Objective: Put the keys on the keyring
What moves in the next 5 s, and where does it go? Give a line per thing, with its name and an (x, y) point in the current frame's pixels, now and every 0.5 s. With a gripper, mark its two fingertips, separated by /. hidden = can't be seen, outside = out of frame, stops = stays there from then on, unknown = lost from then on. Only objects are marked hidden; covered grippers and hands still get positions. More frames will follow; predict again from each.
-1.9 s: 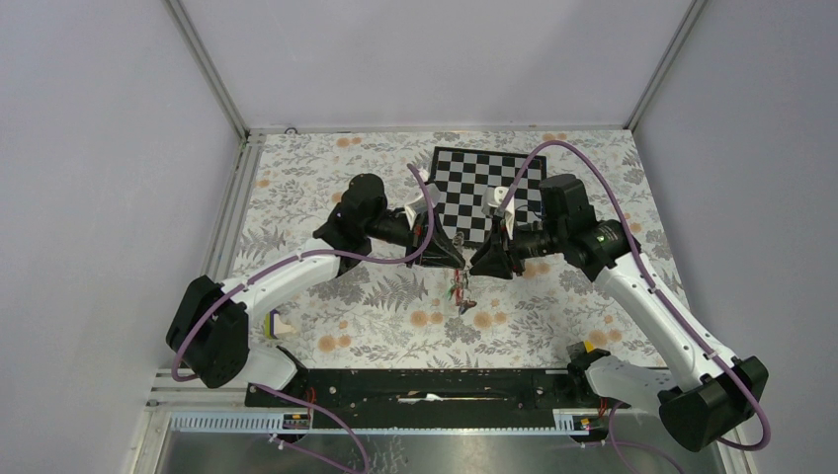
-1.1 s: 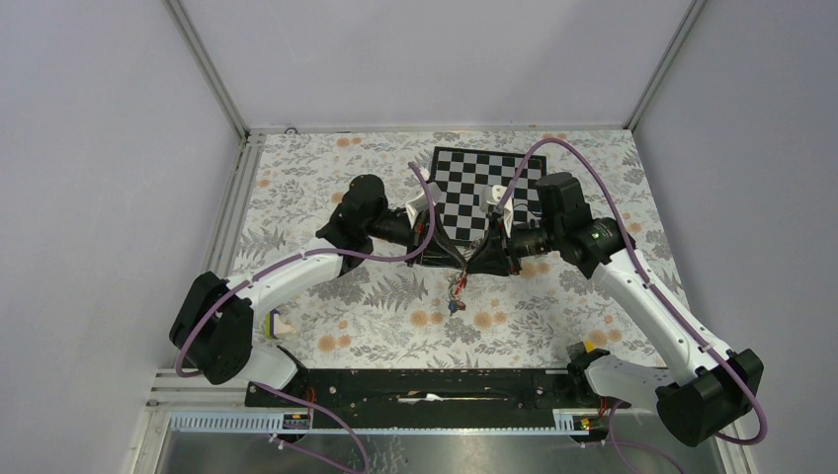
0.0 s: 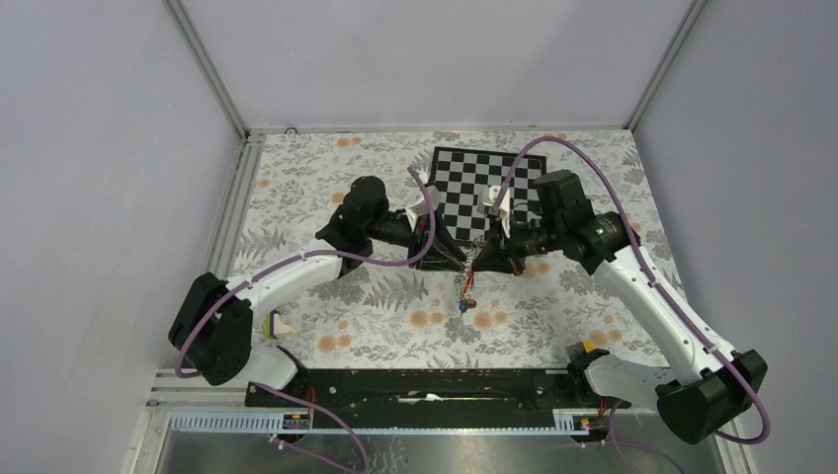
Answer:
robot's left gripper: (467, 259)/(465, 267) (467, 257)/(464, 272) (471, 263)/(469, 271) (472, 265)/(471, 271) (472, 269)/(472, 269) (462, 285)/(462, 285) (463, 281)/(463, 281) (469, 270)/(469, 270) stops
robot's right gripper: (472, 267)/(472, 267) (473, 270)/(473, 270) (473, 270)/(473, 270) (473, 270)/(473, 270) (473, 271)/(473, 270) (476, 278)/(478, 263) (470, 290)/(469, 274) (469, 288)/(469, 282) stops

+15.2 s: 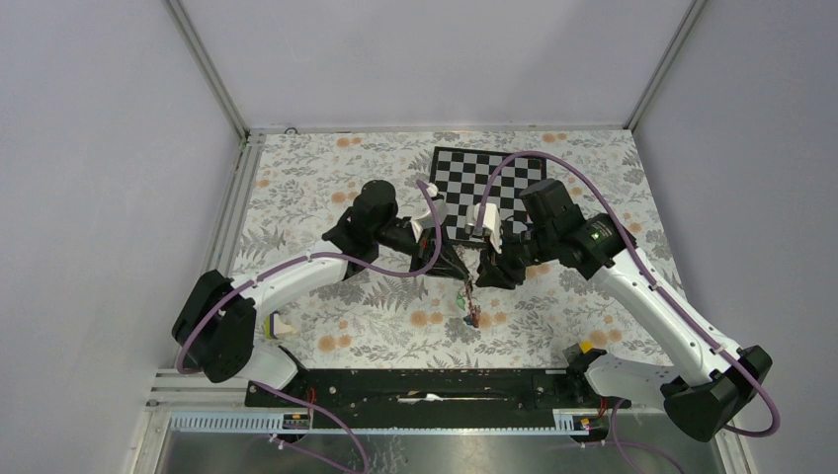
robot's left gripper: (469, 277)/(469, 277) (469, 277)/(469, 277) (468, 280)/(468, 280) (466, 283)/(466, 283) (467, 282)/(467, 282) (468, 280)/(468, 280) (469, 279)/(469, 279) (471, 277)/(471, 277) (477, 260)/(475, 268) stops

